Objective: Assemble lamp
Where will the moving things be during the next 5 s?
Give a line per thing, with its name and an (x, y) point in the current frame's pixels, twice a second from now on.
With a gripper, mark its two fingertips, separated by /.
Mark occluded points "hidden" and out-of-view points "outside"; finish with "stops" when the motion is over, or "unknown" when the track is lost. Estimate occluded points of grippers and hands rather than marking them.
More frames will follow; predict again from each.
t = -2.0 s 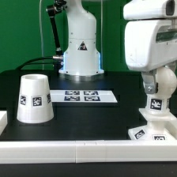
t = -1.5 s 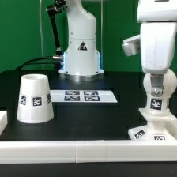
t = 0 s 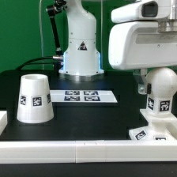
gripper: (148, 93)/(171, 90) (143, 92)/(173, 90) (143, 92)/(175, 92) (147, 91)/(175, 93) (149, 89)/(173, 94) (152, 89)/outside (147, 90)/outside (144, 91)/outside (145, 93)/(175, 88) (153, 95)/(169, 87) (158, 96)/(162, 87)

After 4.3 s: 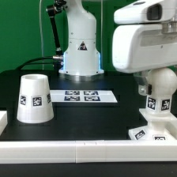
white lamp bulb: (160, 91) (160, 91) (160, 91) (161, 91) (160, 90) (155, 89) (152, 89) stops
white lamp base: (156, 130) (156, 130) (156, 130) (156, 131) (155, 129) (150, 127) (148, 127) stops
gripper: (149, 94)/(173, 87) (156, 96)/(164, 87) (157, 95)/(161, 88) (152, 95)/(166, 89) (147, 93)/(172, 90) (141, 92)/(174, 90) (137, 89)/(173, 87) (128, 66)/(161, 65) (125, 67)/(156, 66) (88, 67)/(118, 67) (81, 68)/(111, 67)

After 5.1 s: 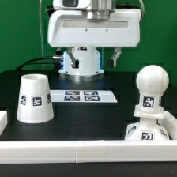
white lamp shade: (35, 99) (35, 99) (35, 99) (35, 99) (35, 99) (35, 97) (41, 94) (67, 82) (79, 71) (98, 50) (136, 33)
gripper: (78, 68)/(108, 67) (45, 68)/(75, 67) (37, 71)/(67, 71) (35, 81)/(64, 81) (39, 85)/(59, 84) (48, 84)/(50, 84) (56, 84)/(58, 84) (81, 65)/(83, 64) (91, 54)/(93, 53) (111, 33)/(113, 33) (153, 14)/(156, 14)

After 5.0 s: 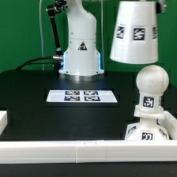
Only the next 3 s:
white lamp shade: (136, 33) (140, 35) (144, 53) (149, 70) (150, 81) (149, 88) (148, 95)
white lamp base: (147, 127) (147, 127) (147, 128) (146, 129) (145, 129) stops
gripper: (153, 14)/(156, 14) (157, 17)/(160, 17) (170, 34)/(172, 34) (172, 53)/(174, 53) (165, 64)/(168, 64) (149, 61)/(175, 58) (141, 41)/outside

